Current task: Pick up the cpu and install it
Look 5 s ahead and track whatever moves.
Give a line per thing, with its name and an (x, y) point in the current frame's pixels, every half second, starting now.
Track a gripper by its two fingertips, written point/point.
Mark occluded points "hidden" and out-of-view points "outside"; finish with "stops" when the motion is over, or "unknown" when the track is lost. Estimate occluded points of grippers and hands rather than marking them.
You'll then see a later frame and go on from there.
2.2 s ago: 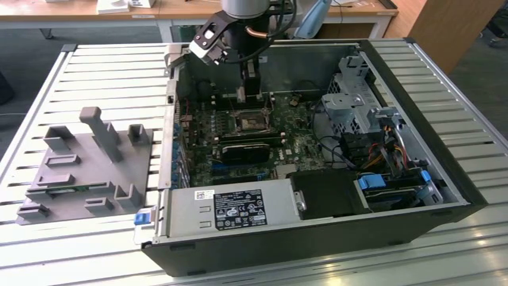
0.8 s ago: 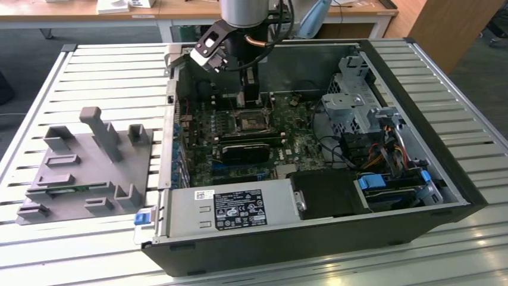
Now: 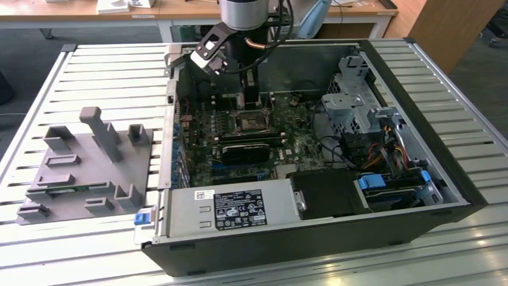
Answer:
square silver CPU: (248, 105) (248, 105) (248, 106) (248, 106) (248, 107) (249, 110) (249, 112) (249, 114) stops
gripper: (251, 115)/(248, 100) (251, 115)/(248, 101) (251, 116)/(248, 101) (251, 116)/(248, 102) (251, 117)/(248, 103) (251, 119)/(248, 105) (251, 122)/(248, 108) (251, 124)/(249, 110) (252, 125)/(249, 111) stops

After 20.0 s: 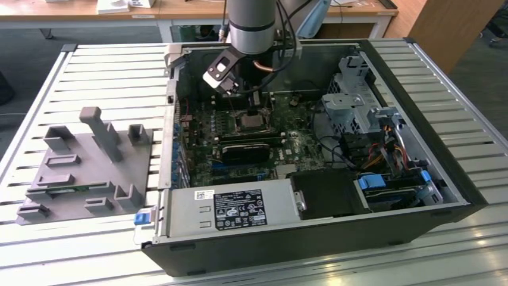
gripper: (253, 120)/(253, 120) (253, 119)/(253, 119) (253, 118)/(253, 117) (253, 115)/(253, 115) (253, 112)/(253, 112) (254, 109)/(254, 109) (254, 106)/(254, 106) (254, 106)/(254, 106) (254, 106)/(254, 106) (254, 101)/(254, 101) (256, 100)/(256, 100)

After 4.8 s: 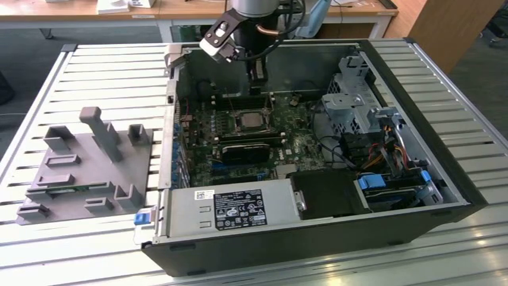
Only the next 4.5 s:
gripper: (255, 100)/(255, 100) (259, 100)/(259, 100) (262, 100)/(262, 100) (266, 101)/(266, 101) (269, 101)/(269, 101) (269, 102)/(269, 101) (269, 102)/(269, 101) stops

